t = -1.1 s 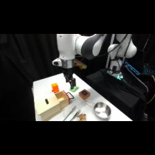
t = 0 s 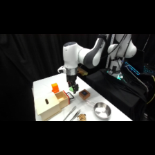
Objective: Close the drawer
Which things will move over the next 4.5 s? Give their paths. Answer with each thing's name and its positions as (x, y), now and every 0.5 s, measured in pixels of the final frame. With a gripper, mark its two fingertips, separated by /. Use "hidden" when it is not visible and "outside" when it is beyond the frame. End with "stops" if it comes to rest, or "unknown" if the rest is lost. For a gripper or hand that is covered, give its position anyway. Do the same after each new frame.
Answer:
wooden drawer with red front: (62, 99) (62, 99) (62, 99) (62, 99) (61, 100) (59, 101) (56, 103) (54, 104) (53, 104) (53, 105)
black robot gripper: (75, 93)/(70, 87) (74, 98)/(70, 93) (73, 100)/(71, 98) (73, 102)/(72, 101) (72, 103)/(71, 102) (69, 104)/(68, 102) (66, 105)/(65, 104) (64, 106)/(63, 105) (64, 105)/(62, 104) (63, 104)/(62, 103)

